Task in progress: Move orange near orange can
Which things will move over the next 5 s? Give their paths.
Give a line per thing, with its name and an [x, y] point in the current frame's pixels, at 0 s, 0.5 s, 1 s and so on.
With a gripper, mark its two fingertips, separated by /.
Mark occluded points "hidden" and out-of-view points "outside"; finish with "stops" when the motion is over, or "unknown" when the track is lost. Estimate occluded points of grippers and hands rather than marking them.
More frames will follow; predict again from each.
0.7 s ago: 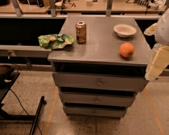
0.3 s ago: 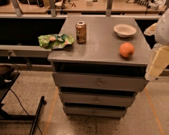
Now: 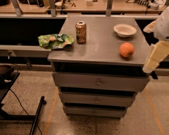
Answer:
orange: [127, 50] [127, 50] [127, 50] [127, 50] [127, 50] [126, 50] [126, 49] [121, 35] [116, 21] [107, 22] [105, 31]
robot gripper: [145, 71]/[144, 31] [135, 61]/[139, 30] [127, 60]/[135, 33] [124, 61]/[132, 38] [123, 61]/[128, 45] [123, 59]/[127, 46] [123, 58]/[125, 47] [118, 44]/[121, 32] [113, 31]/[117, 16] [104, 32]/[108, 18] [102, 40]/[106, 27]

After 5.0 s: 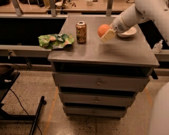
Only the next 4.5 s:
orange: [105, 31] [102, 34] [98, 37] [95, 39] [94, 39] [94, 39] stops
robot gripper: [102, 40]/[106, 27] [99, 43]/[103, 31] [95, 45]/[100, 34] [92, 47]/[96, 36] [91, 47]/[95, 36] [90, 48]/[95, 36] [89, 49]/[95, 35] [89, 51]/[98, 32] [90, 46]/[99, 27] [91, 43]/[100, 23]

